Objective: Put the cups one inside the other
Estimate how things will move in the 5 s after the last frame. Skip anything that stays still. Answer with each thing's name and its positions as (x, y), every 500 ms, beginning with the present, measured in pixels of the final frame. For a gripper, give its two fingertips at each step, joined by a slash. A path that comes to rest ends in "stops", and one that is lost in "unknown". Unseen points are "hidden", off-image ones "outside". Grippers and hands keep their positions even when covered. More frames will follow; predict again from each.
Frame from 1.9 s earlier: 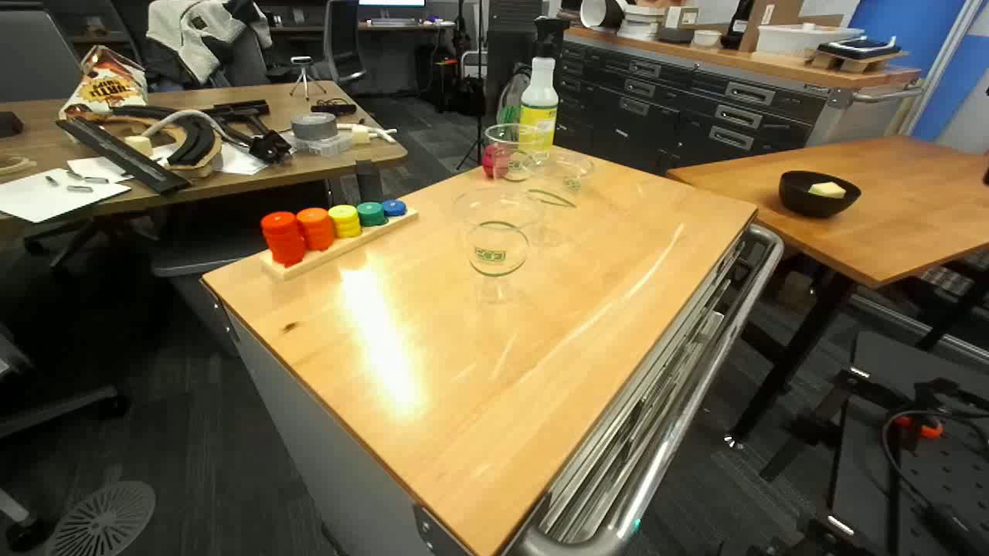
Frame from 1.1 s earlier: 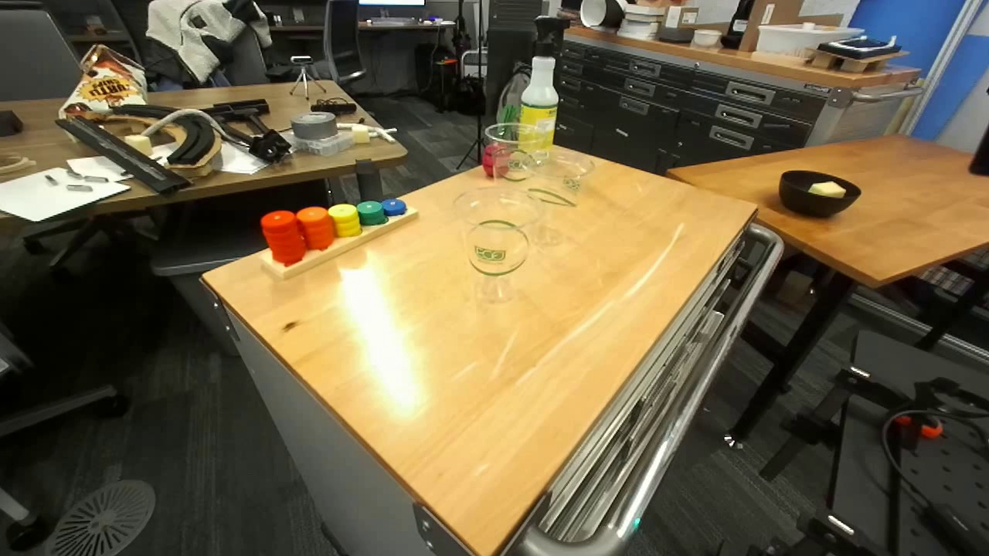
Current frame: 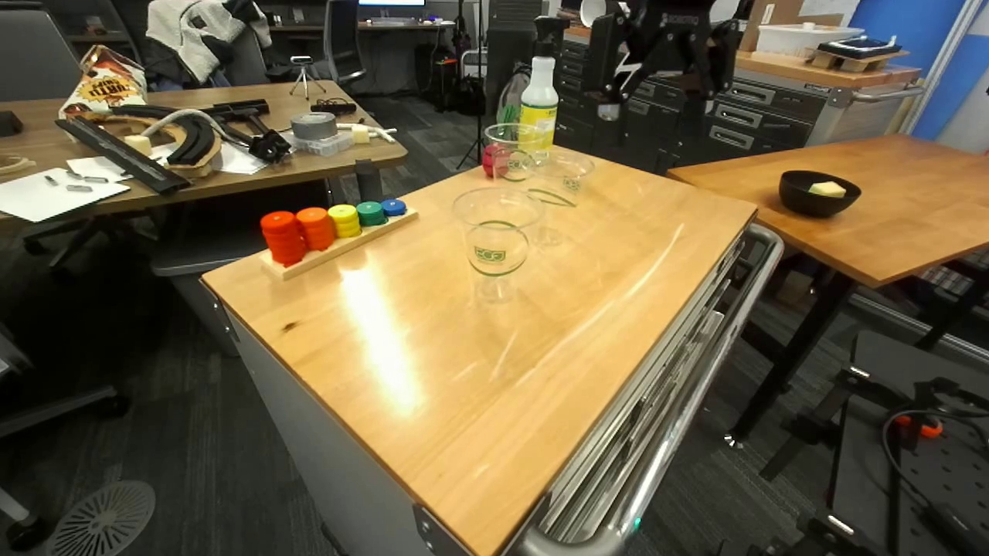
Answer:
clear plastic cup: (555, 196) (555, 196) (555, 197) (553, 200) (545, 170) (538, 139) (525, 109) (489, 94) (501, 120) (512, 154) (502, 176)
gripper: (685, 144)/(617, 152) (646, 147)/(581, 160) (633, 169)/(571, 181) (613, 186)/(578, 193) (583, 191)/(579, 191) (581, 180)/(577, 181) (569, 89)/(563, 88) (537, 78)/(531, 77) (550, 101)/(544, 101) (566, 139)/(560, 138) (543, 163)/(537, 163)

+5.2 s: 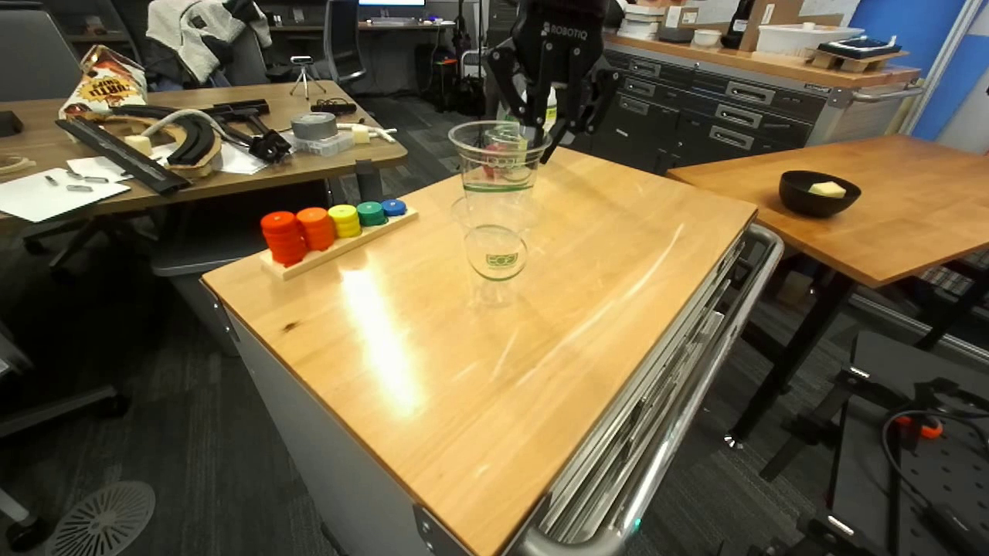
clear plastic cup: (498, 185) (505, 227) (508, 235) stops
clear plastic cup: (513, 162) (513, 162) (513, 162) (513, 162) (513, 162) (513, 162) (515, 161) (514, 158) (510, 154) (498, 116) (477, 40)
gripper: (540, 171)/(535, 171) (557, 178)/(518, 176) (580, 141)/(504, 136) (606, 120)/(540, 113) (596, 132)/(535, 125) (580, 133)/(521, 125) (570, 158)/(529, 154) (550, 158)/(541, 157) (540, 145)/(536, 145) (525, 86)/(520, 85) outside

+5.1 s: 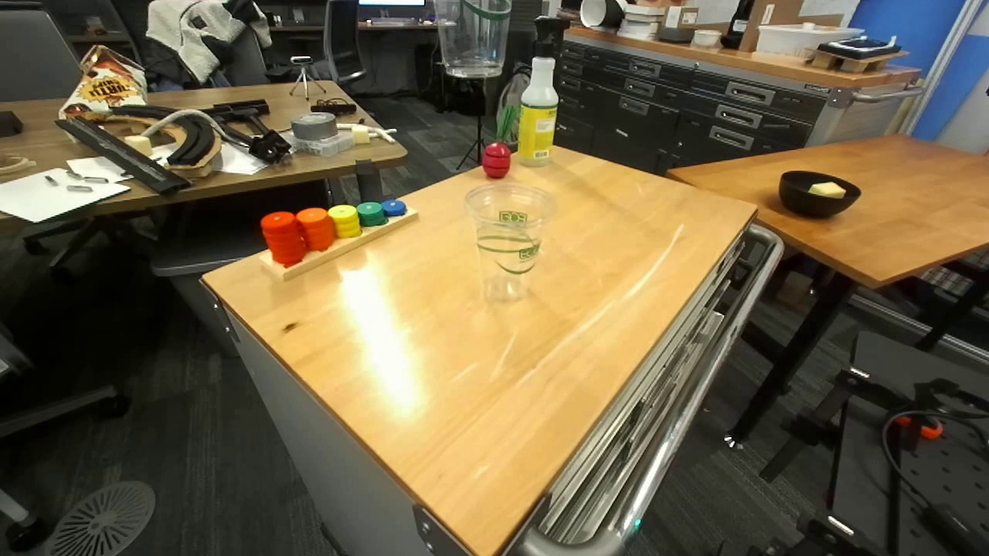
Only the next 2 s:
clear plastic cup: (471, 20) (503, 69) (506, 123) (508, 178) (508, 218)
gripper: outside (560, 25)/(554, 23) (573, 97)/(567, 95) (567, 128)/(561, 126) (579, 147)/(548, 138)

